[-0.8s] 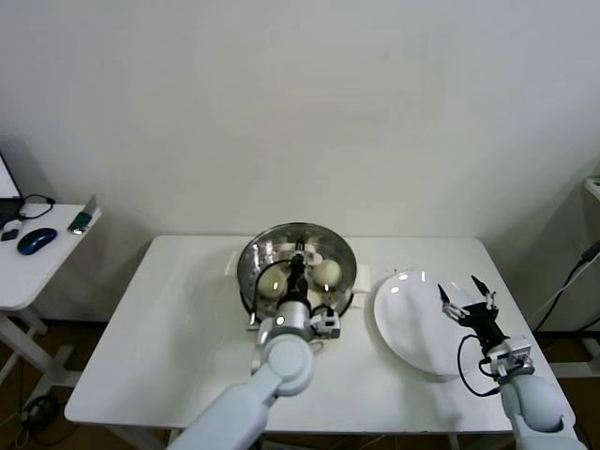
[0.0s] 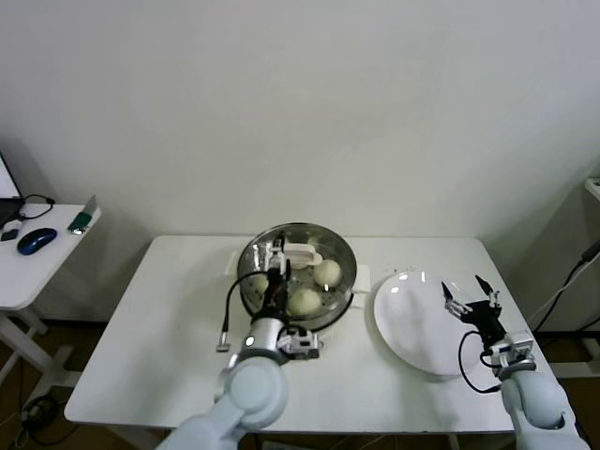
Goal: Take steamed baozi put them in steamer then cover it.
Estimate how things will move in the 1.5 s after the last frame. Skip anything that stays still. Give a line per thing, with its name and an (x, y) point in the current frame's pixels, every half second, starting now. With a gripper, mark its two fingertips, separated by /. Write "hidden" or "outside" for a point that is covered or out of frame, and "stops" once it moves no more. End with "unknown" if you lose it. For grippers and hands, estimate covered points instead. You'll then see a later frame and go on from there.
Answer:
robot's left gripper: (284, 230)/(291, 256) (202, 240)/(226, 265) (149, 280)/(189, 291) unknown

